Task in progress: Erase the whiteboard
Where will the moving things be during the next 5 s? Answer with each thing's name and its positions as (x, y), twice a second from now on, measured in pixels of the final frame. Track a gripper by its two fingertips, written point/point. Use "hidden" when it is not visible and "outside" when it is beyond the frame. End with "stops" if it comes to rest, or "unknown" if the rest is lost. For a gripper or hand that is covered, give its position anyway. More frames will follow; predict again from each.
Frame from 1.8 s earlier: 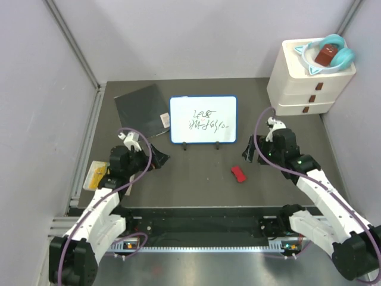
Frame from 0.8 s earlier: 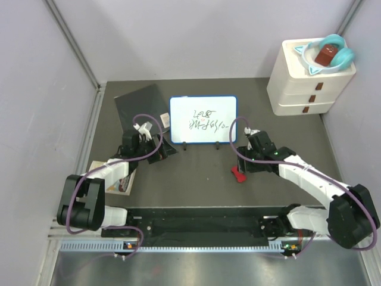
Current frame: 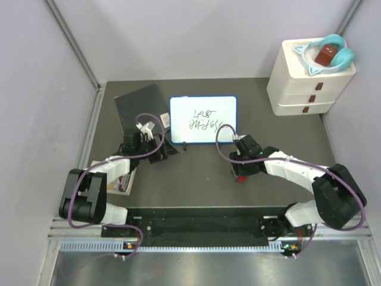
red eraser: (239, 174) (239, 173) (238, 158) (234, 148) (227, 140) (217, 132) (214, 126) (215, 124) (215, 123) hidden hidden
robot's left gripper: (168, 157)/(179, 153) (167, 150)/(178, 146) (166, 143)/(174, 139) (171, 142)/(175, 138) (173, 140)/(176, 137) (175, 142)/(176, 140) stops
robot's right gripper: (235, 175)/(245, 172) (239, 173)/(239, 172) (240, 158)/(241, 158) (232, 148)/(233, 148) (228, 140)/(229, 140) (212, 129)/(213, 129) (215, 124)/(216, 124) (216, 123)/(217, 123) (217, 125)/(218, 125) (196, 129)/(197, 129) (184, 123)/(185, 123)

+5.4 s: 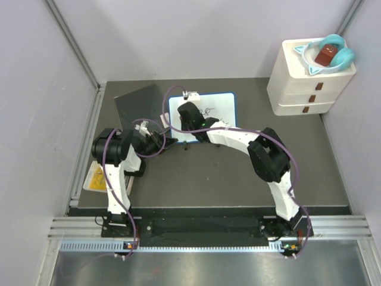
red eraser: hidden hidden hidden hidden (198, 128) (208, 123) (213, 120) hidden hidden (217, 99) (210, 104)
robot's right gripper: (186, 122)/(187, 122) (232, 118)/(233, 119) (221, 123)/(221, 124) (182, 129)/(183, 129) (196, 128)/(197, 128) (215, 118)/(216, 118) (201, 123)/(202, 123) (184, 130)/(185, 130) (193, 119)/(194, 119) (220, 98)/(221, 98) (211, 102)/(212, 103)

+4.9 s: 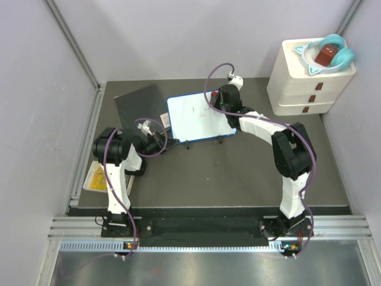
red eraser: (215, 99) (196, 116) (212, 109) (215, 106) (193, 108) (188, 104) (198, 106) (203, 107) (207, 108) (219, 113) (225, 118)
robot's right gripper: (214, 100)/(215, 101) (193, 119)/(194, 119) (221, 106)/(222, 106) (215, 106)/(215, 106) (193, 109)/(193, 109) (189, 104)/(190, 104) (201, 106)/(202, 106) (204, 107)/(205, 107) (209, 108)/(209, 108) (219, 113)/(220, 113) (228, 119)/(229, 119)

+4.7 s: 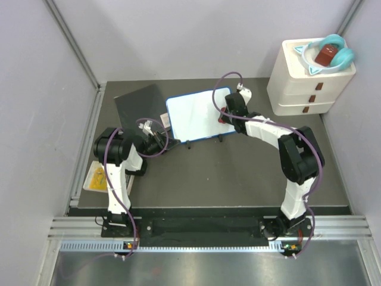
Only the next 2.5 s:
red eraser: (223, 116) (227, 119) (229, 122) (231, 124) (237, 129) (239, 146)
robot's left gripper: (180, 142)/(180, 141) (180, 142)/(180, 141) (180, 142)/(182, 140) (179, 142)/(180, 140) (176, 143)/(179, 140) (159, 142)/(167, 138)
robot's right gripper: (225, 116)/(226, 116) (228, 119)/(229, 120) (230, 123)/(231, 123) (232, 126)/(233, 126) (238, 128)/(239, 128) (238, 149)/(254, 154)

